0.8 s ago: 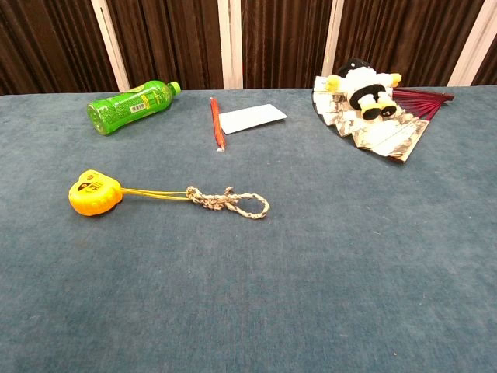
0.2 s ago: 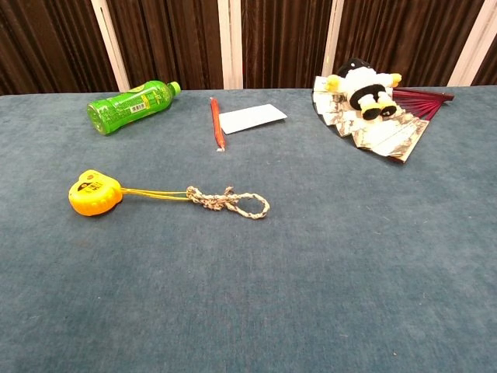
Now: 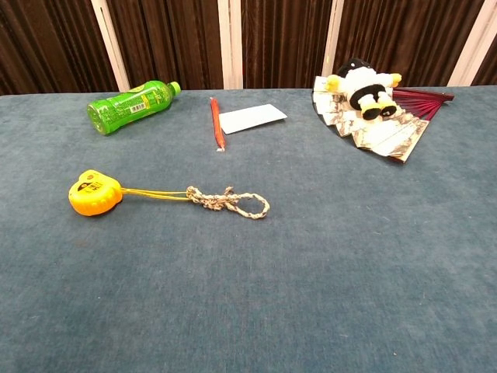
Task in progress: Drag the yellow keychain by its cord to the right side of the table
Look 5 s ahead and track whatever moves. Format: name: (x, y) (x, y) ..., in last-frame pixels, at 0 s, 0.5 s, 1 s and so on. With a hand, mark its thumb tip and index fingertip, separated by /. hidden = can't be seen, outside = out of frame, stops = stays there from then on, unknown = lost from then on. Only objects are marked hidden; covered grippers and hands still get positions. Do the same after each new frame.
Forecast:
right robot hand: outside outside (427, 152)/(404, 90) (300, 172)/(288, 141) (273, 191)/(269, 172) (257, 200)/(257, 187) (252, 200)/(254, 189) (252, 201)/(255, 192) (253, 200)/(256, 195) (253, 199)/(257, 197) (258, 190)/(263, 188)

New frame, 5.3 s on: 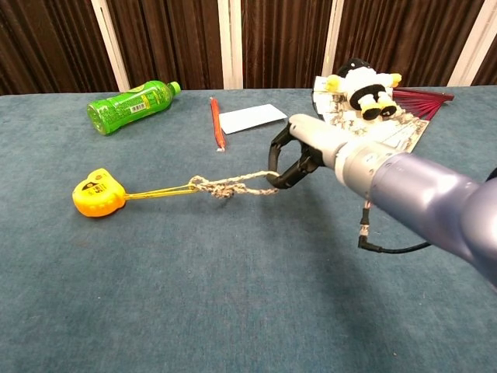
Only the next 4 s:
yellow tape measure keychain: (99, 194) (133, 205) (168, 211) (220, 215) (273, 214) (331, 207) (385, 195) (416, 187) (416, 187)
knotted beige cord loop: (232, 185) (270, 170) (306, 164) (348, 152) (392, 140) (438, 126) (478, 120) (491, 136) (488, 162)
right robot hand: (267, 177)/(273, 174) (309, 154)/(315, 151) (346, 145)/(351, 141) (387, 127)/(391, 121) (428, 114)/(434, 109) (462, 96)/(469, 93) outside outside outside

